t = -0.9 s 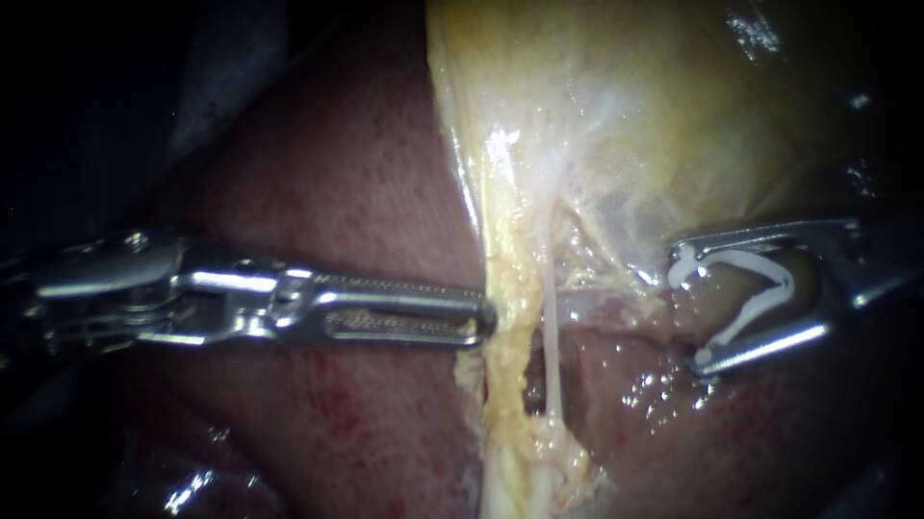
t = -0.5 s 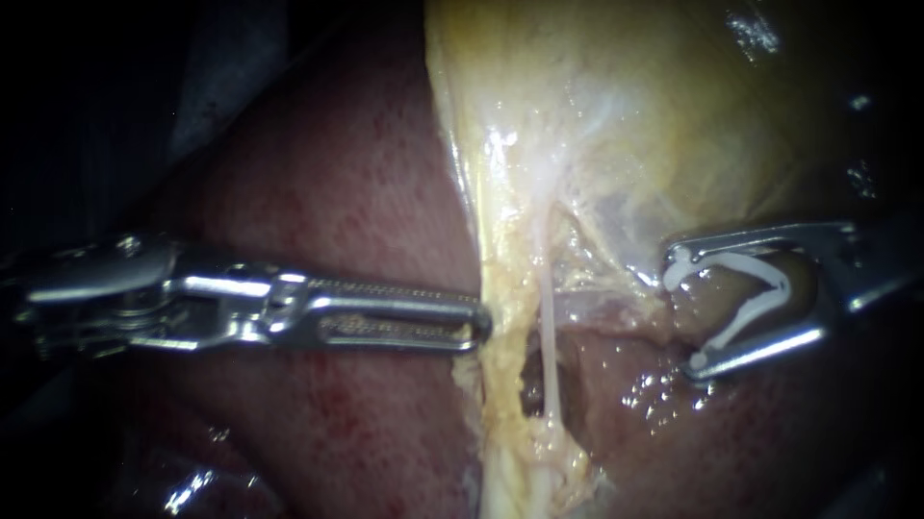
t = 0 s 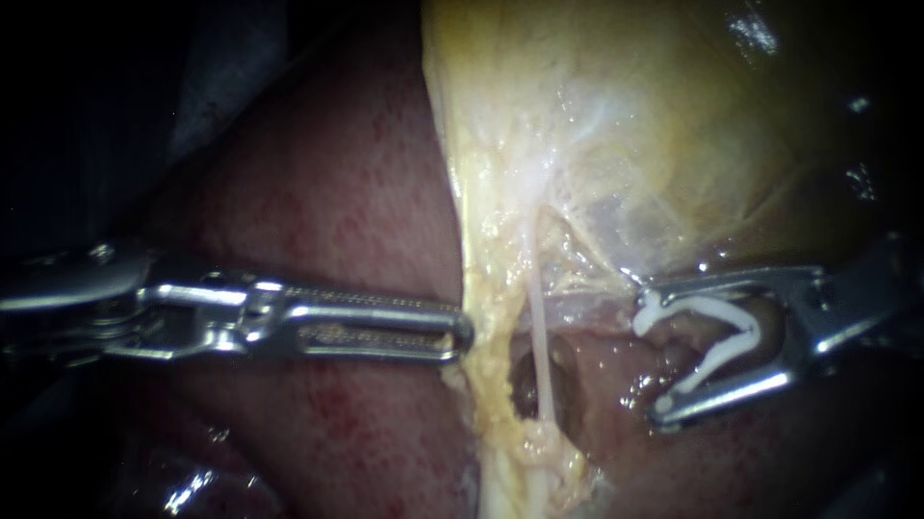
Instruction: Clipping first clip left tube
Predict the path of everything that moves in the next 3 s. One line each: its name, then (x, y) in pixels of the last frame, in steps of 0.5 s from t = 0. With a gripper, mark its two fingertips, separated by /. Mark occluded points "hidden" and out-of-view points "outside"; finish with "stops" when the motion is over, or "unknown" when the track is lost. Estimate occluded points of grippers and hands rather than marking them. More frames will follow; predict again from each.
white surgical clip: (694, 346) (596, 412) (557, 412) (521, 422) (485, 440) (479, 436) (480, 426)
yellowish tissue tube: (494, 373) (485, 376) (477, 376) stops
left gripper: (471, 339)/(465, 320) (458, 337)/(452, 321) (452, 346)/(446, 330) (452, 351)/(446, 334) stops
right gripper: (635, 293)/(653, 421) (544, 373)/(546, 484) (507, 376)/(504, 475) (472, 387)/(471, 476) (438, 410)/(437, 496) (433, 417)/(433, 481) (435, 420)/(436, 458)

